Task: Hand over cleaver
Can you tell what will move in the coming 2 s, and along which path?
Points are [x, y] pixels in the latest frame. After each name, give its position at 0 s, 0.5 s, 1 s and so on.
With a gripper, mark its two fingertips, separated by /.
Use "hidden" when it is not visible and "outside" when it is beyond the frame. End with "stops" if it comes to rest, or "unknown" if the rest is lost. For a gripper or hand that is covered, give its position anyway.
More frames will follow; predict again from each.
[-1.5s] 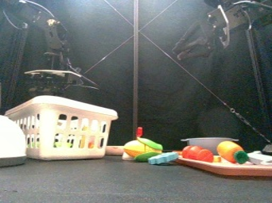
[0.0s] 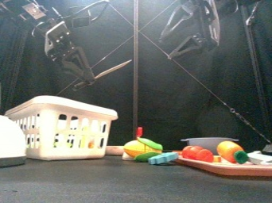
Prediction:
toy cleaver with dark handle: [105, 73] [107, 64] [107, 61] [107, 61] [107, 65]
left gripper: [94, 80]/[91, 83] [95, 75]/[92, 78] stops
right gripper: [160, 41]/[169, 58] [148, 39]/[159, 58] [135, 28]/[145, 54] [124, 44]/[135, 67] [122, 53]/[135, 58]

